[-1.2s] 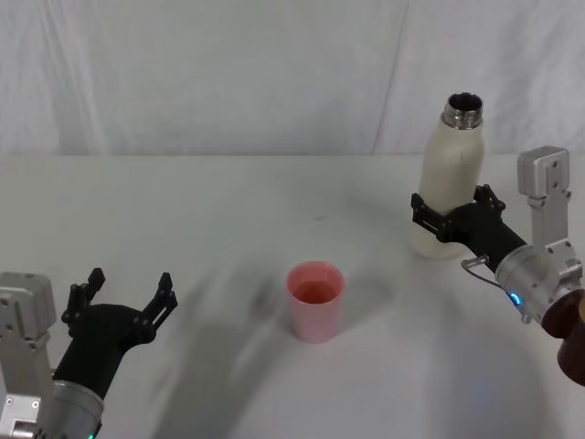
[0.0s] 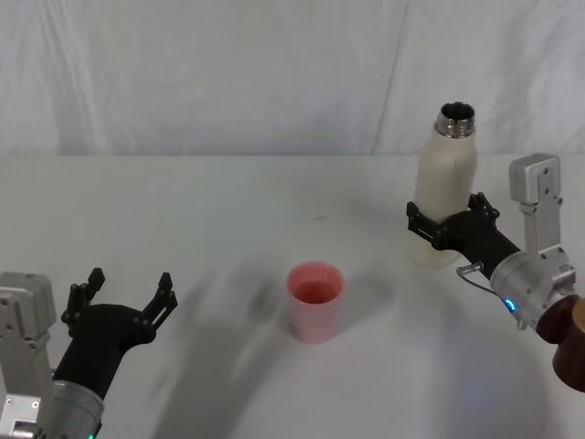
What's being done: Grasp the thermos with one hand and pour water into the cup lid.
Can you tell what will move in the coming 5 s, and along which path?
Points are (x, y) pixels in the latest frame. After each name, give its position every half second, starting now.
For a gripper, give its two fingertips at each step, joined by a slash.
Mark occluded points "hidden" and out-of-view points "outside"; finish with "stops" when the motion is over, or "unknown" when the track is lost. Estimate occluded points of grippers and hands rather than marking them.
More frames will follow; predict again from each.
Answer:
robot's right gripper: (409, 201)/(454, 188) (407, 203)/(453, 189) (408, 203)/(455, 189) (407, 203)/(455, 189) (407, 203)/(455, 189) (408, 203)/(455, 189) (410, 204)/(457, 191) (416, 217)/(463, 203) (425, 222)/(473, 208) (448, 218)/(499, 204) (461, 226)/(516, 213)

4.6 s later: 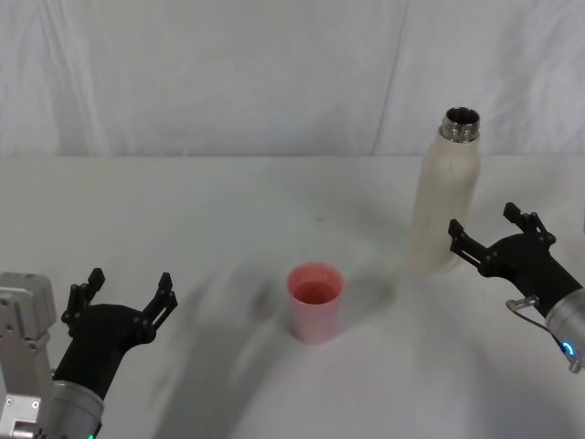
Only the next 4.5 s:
robot's right gripper: (452, 219)/(504, 205) (458, 228)/(513, 214) (442, 242)/(497, 225) (432, 256)/(487, 237) (429, 256)/(482, 238) (434, 254)/(488, 237) stops

